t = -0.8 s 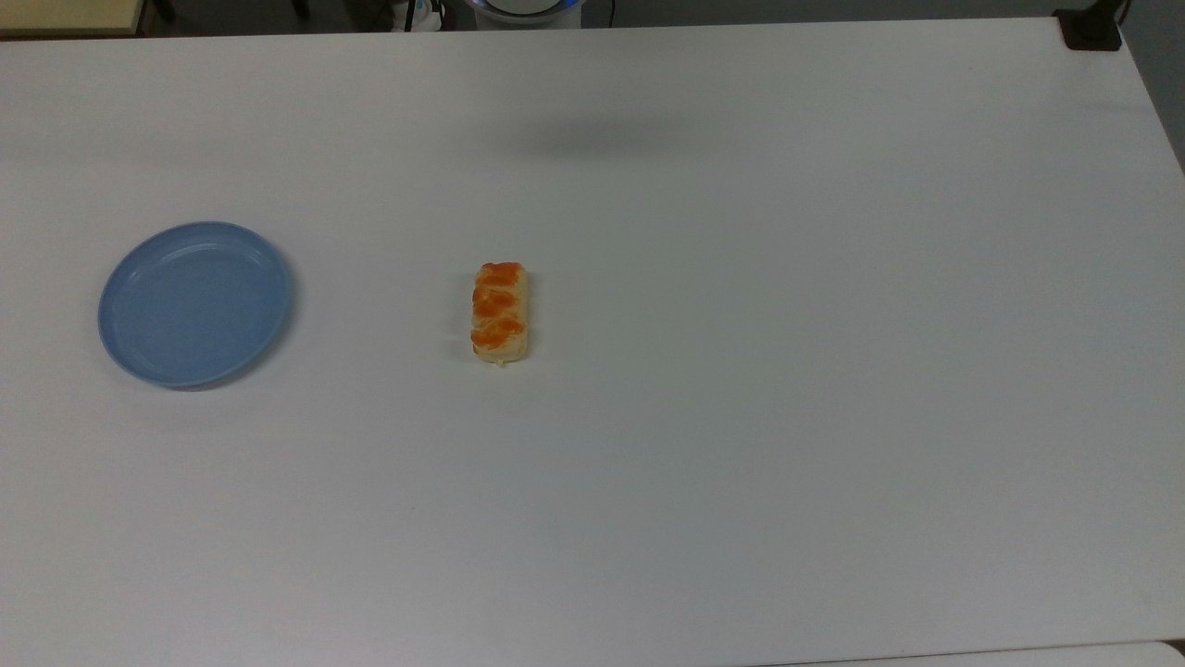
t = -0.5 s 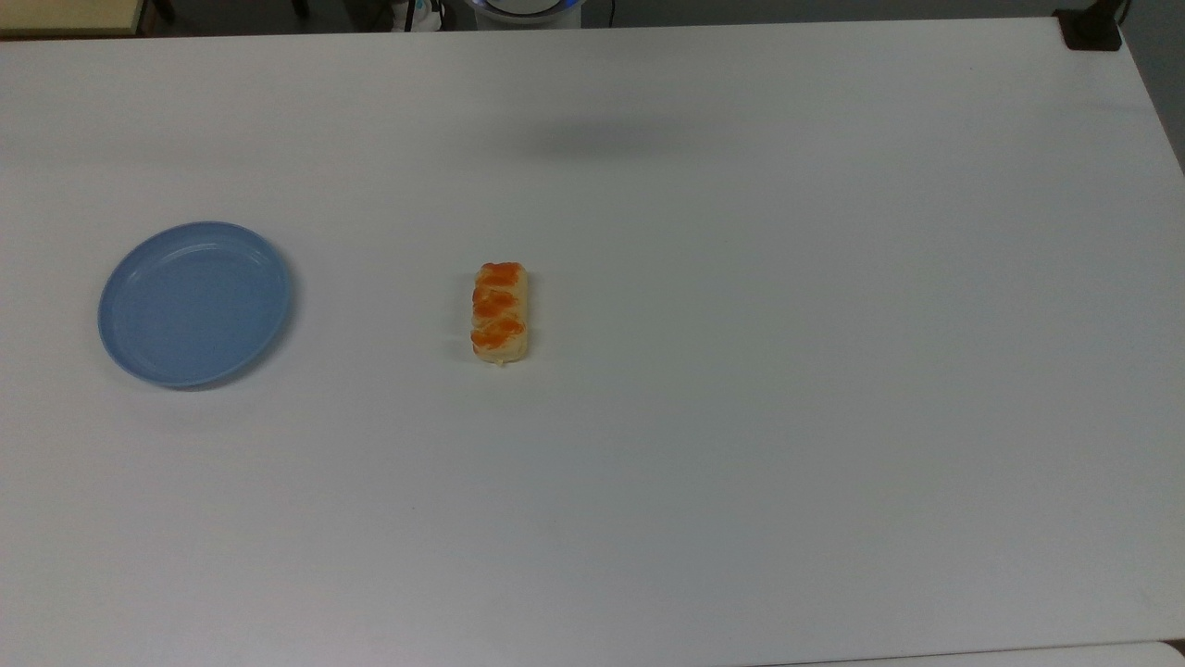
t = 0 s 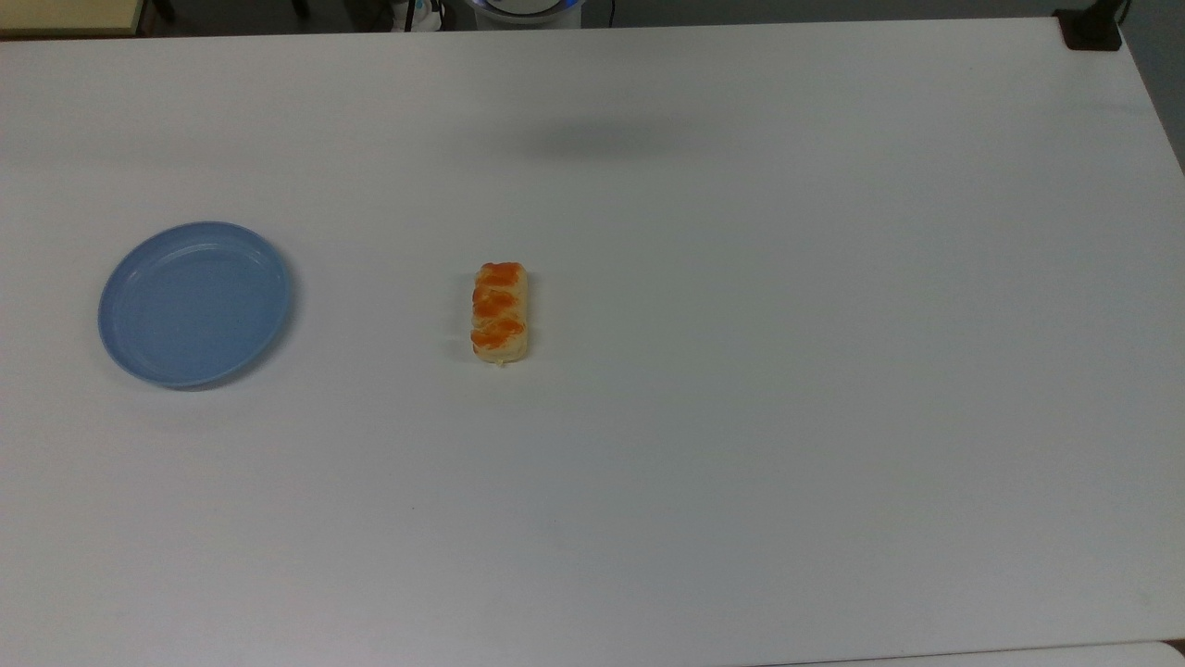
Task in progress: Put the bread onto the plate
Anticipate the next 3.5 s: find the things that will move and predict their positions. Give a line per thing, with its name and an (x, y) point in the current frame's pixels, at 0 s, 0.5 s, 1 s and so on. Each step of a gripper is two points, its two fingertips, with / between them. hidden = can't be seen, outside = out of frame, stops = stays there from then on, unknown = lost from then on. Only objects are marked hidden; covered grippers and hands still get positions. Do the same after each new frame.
toasted bread: (500, 313) (500, 313) (500, 313) (499, 313) (478, 313) (371, 301) (210, 287) (205, 302)
gripper: outside (393, 56)/(498, 59) (436, 249)/(529, 251) (474, 310)/(550, 310) (494, 313)/(509, 313) (359, 290)/(370, 291) (184, 283)/(192, 285) (162, 284)/(214, 295)

